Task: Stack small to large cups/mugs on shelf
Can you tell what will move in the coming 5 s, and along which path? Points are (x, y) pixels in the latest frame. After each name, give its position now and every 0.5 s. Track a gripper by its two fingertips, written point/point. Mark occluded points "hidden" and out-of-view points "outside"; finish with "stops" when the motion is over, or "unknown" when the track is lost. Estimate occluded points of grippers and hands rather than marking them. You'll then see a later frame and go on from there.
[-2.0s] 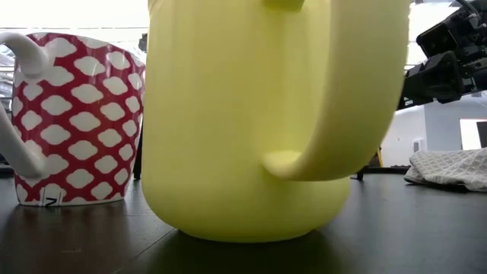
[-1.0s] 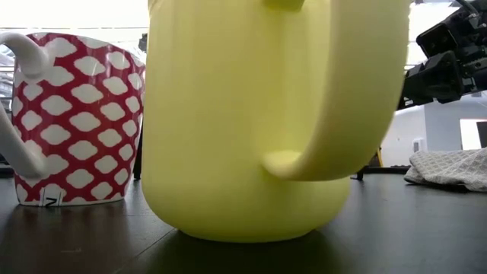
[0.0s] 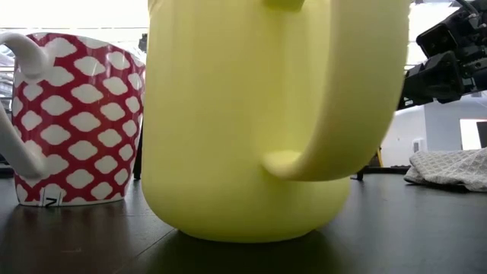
left gripper: outside outside outside outside outside outside outside outside (169, 59)/(192, 58) (167, 52)/(189, 50) (161, 39)/(183, 37)

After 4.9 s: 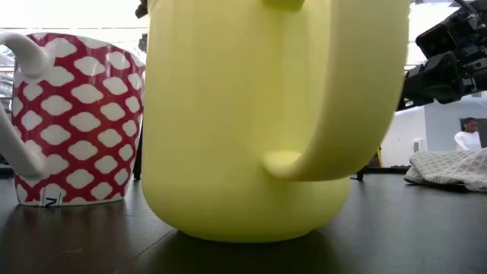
left gripper: (164, 42)/(186, 40) (153, 29)/(171, 26) (97, 34)/(106, 34) (84, 38)/(92, 40) (85, 48)/(95, 49) (78, 62)/(92, 62) (67, 77)/(82, 77) (65, 80)/(80, 80) (71, 72)/(87, 72) (78, 63)/(93, 63) (92, 47)/(105, 49)

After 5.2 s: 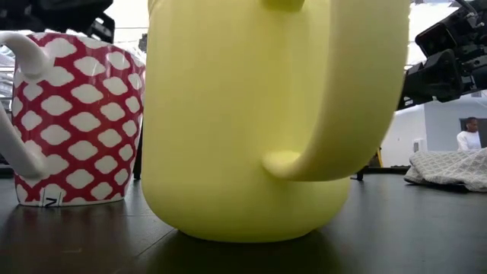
left gripper: (100, 40)/(112, 43) (114, 32)/(131, 39) (120, 35)/(139, 42) outside outside outside outside outside outside outside outside

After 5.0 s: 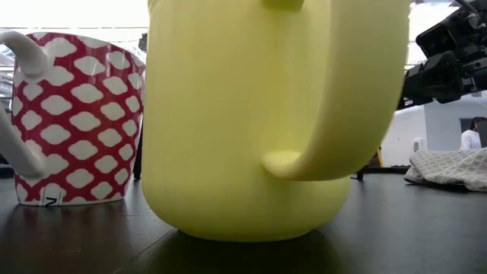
yellow mug: (259, 114) (259, 114) (259, 114) (259, 114) (252, 109) (243, 103) (243, 104) (252, 113) (253, 113) (254, 113) (224, 113)

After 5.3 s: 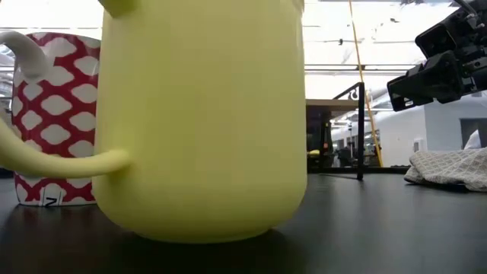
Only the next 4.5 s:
yellow mug: (193, 114) (181, 109) (207, 49) (236, 11) (218, 2) (212, 12) (196, 12) (178, 9) (162, 10) (156, 21)
left gripper: (156, 30)/(179, 21) (152, 27)/(174, 17) outside outside outside outside outside outside (134, 19)/(143, 7) (126, 21)/(135, 11)

